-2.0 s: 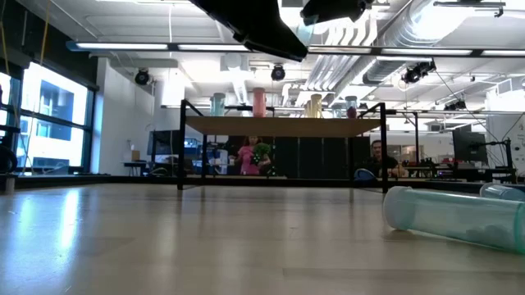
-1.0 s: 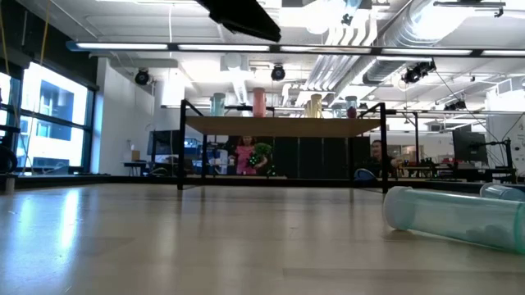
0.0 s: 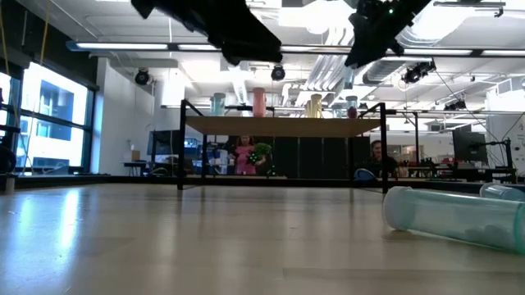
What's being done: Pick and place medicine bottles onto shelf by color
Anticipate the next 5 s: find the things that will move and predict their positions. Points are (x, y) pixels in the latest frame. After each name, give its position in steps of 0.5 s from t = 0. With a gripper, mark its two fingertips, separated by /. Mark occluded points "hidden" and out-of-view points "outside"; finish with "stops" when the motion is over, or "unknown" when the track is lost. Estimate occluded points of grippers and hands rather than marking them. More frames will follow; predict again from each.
blue medicine bottle: (349, 75) (351, 90) (352, 93) (349, 103) (347, 108) stops
robot's left gripper: (281, 58)/(279, 48) (274, 75)/(273, 65) (277, 68)/(275, 55) (277, 68)/(275, 55) (277, 68)/(275, 55) (277, 68)/(275, 55) (277, 68)/(275, 55) (277, 68)/(275, 55) (277, 68)/(275, 55) (277, 68)/(275, 55) (275, 71)/(273, 60)
robot's right gripper: (345, 66)/(351, 69) (345, 82)/(350, 84) (347, 82)/(350, 85) (344, 95)/(346, 98) (343, 104)/(345, 106) (344, 104)/(346, 107) (344, 104)/(347, 107) (344, 104)/(347, 108) (342, 103)/(345, 106) (342, 97)/(345, 101) (336, 79)/(341, 83)

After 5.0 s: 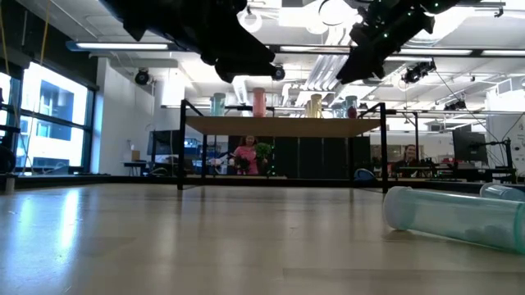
robot's left gripper: (275, 71)/(273, 60) (272, 69)/(271, 59) (264, 79)/(262, 69) stops
robot's right gripper: (336, 79)/(341, 83) (329, 65)/(334, 68) (323, 91)/(327, 93) (323, 99)/(326, 100) (326, 107)/(329, 107) (330, 109)/(334, 108) (333, 109)/(337, 109) (338, 111)/(342, 110) (336, 107)/(340, 106) (351, 88)/(355, 87) (363, 103)/(368, 103)

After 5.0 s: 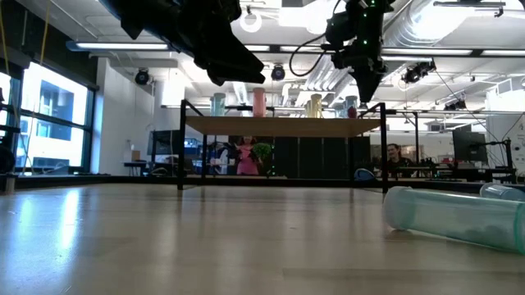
robot's left gripper: (264, 80)/(262, 70) (264, 80)/(262, 70) (264, 80)/(262, 70) (264, 80)/(262, 70) (263, 80)/(262, 70) (236, 55)/(233, 43) (222, 64)/(216, 50) (204, 84)/(196, 69) (207, 85)/(199, 71) stops
robot's right gripper: (363, 103)/(368, 103) (358, 102)/(363, 103) (356, 103)/(361, 104) (355, 103)/(360, 104) (353, 98)/(358, 99) (364, 66)/(369, 69) (387, 58)/(392, 65) (366, 51)/(370, 64) outside/(335, 15) (379, 43)/(380, 67) outside/(377, 18)

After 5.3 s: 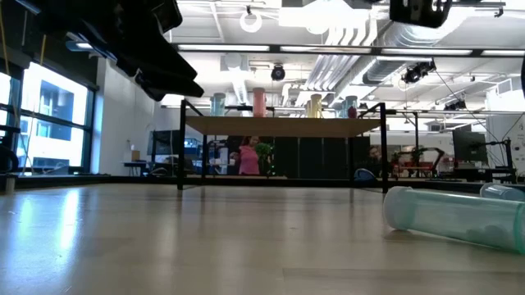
green medicine bottle with white cap: (458, 219) (458, 219) (458, 219) (458, 219) (458, 219) (402, 172) (347, 124) (284, 91) (211, 78) (199, 67) (193, 62)
robot's left gripper: (202, 93)/(195, 78) (201, 94)/(194, 79) (201, 94)/(194, 79) (201, 94)/(194, 79) (201, 94)/(194, 79) (201, 94)/(194, 79) (202, 73)/(194, 58) (178, 35)/(161, 13) (186, 50)/(171, 35) (188, 56)/(177, 37) (191, 60)/(184, 43)
robot's right gripper: outside/(369, 3) (405, 41)/(406, 66) (405, 73)/(411, 95) (421, 134)/(432, 149) (452, 195)/(459, 201) (477, 237)/(479, 235) (414, 196)/(417, 198) (255, 76)/(261, 86) (213, 85)/(216, 91) (197, 72)/(199, 77) (194, 67)/(196, 73)

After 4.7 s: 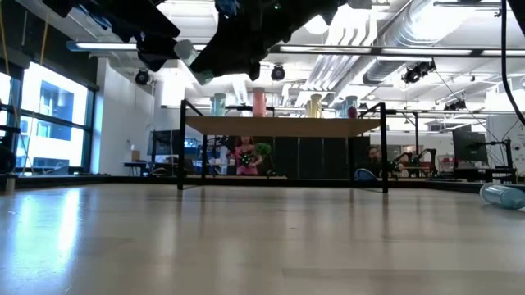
green medicine bottle with white cap: (194, 62) (193, 61) (192, 61) (193, 61) (192, 62) (193, 61) (200, 51) (204, 60) (210, 84) (211, 98) (211, 100)
robot's left gripper: (189, 55)/(179, 36) (193, 65)/(186, 49) (198, 63)/(190, 47) (196, 60)/(191, 50) (195, 58)/(190, 49) (195, 61)/(190, 53) (200, 44)/(199, 39) (206, 55)/(206, 52) (211, 80)/(212, 78) (212, 96)/(213, 94) (213, 100)/(214, 98)
robot's right gripper: (194, 69)/(197, 74) (192, 65)/(194, 70) (193, 67)/(196, 72) (194, 68)/(196, 73) (194, 68)/(197, 74) (202, 59)/(206, 71) (236, 30)/(240, 40) (253, 42)/(258, 50) stops

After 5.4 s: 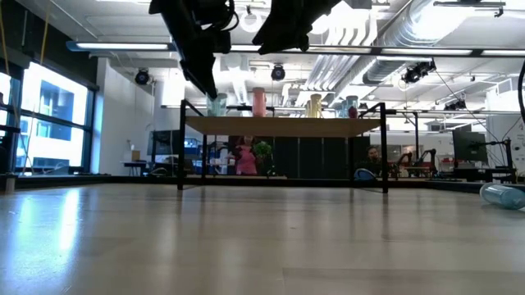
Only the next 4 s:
robot's left gripper: (213, 100)/(214, 98) (212, 101)/(213, 99) (209, 91)/(210, 89) (218, 75)/(220, 72) (225, 67)/(227, 68) (231, 62)/(234, 61) (234, 86)/(236, 86) (231, 94)/(233, 96) (228, 97)/(230, 98)

